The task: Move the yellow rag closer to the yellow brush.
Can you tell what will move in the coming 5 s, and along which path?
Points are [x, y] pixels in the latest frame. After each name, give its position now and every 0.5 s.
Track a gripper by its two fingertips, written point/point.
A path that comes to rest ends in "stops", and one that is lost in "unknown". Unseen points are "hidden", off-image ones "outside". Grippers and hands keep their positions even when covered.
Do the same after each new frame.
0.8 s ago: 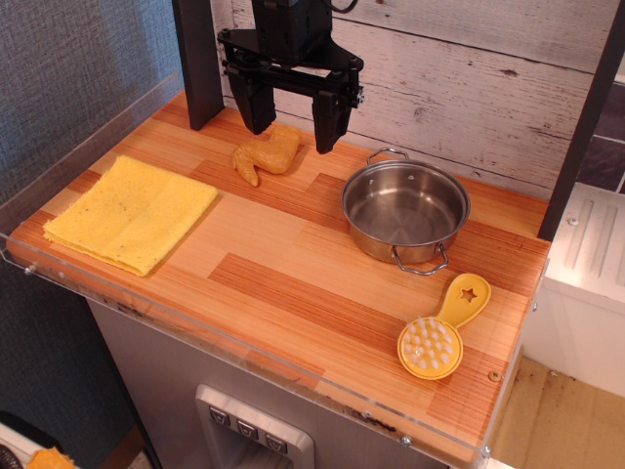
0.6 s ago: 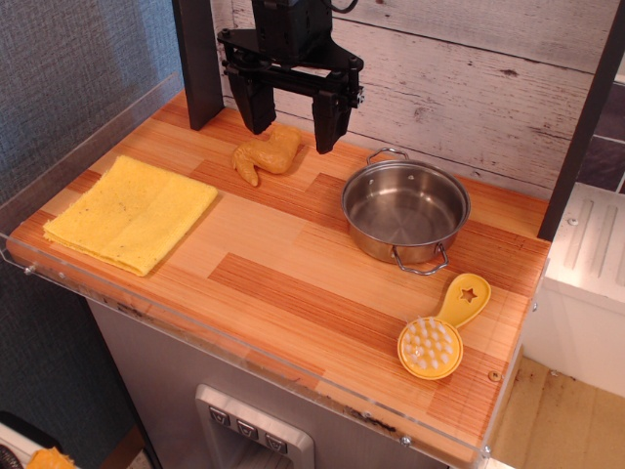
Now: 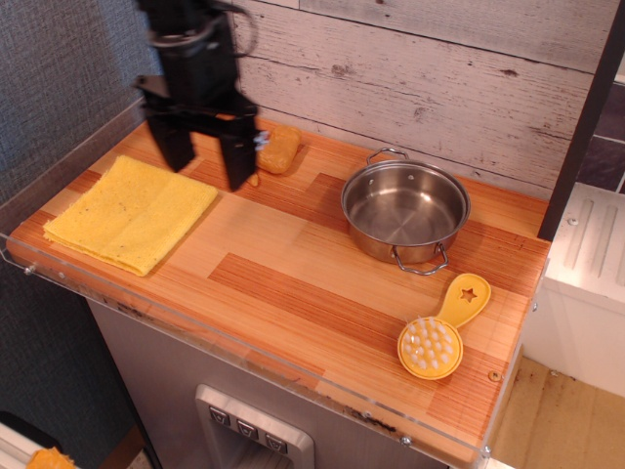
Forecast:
yellow rag: [131, 214] [131, 214] [131, 214] [131, 214] [131, 215] [166, 225] [224, 248] [280, 283] [306, 260] [333, 239] [303, 230]
steel pot: [405, 210] [405, 210] [405, 210] [405, 210] [405, 210] [405, 210] [416, 211] [442, 213] [447, 214] stops
toy chicken wing: [267, 154] [267, 154] [267, 154] [267, 154] [267, 154] [267, 154] [267, 154] hidden [282, 158] [282, 158] hidden
black robot gripper: [179, 169]/[237, 189] [84, 173]/[138, 191] [82, 197]/[135, 216] [89, 212]/[140, 232] [92, 215]/[142, 235] [126, 222]/[179, 245] [183, 242]/[238, 267] [237, 273]/[297, 300] [242, 229]/[308, 251] [248, 191]/[317, 213] [216, 177]/[287, 199]

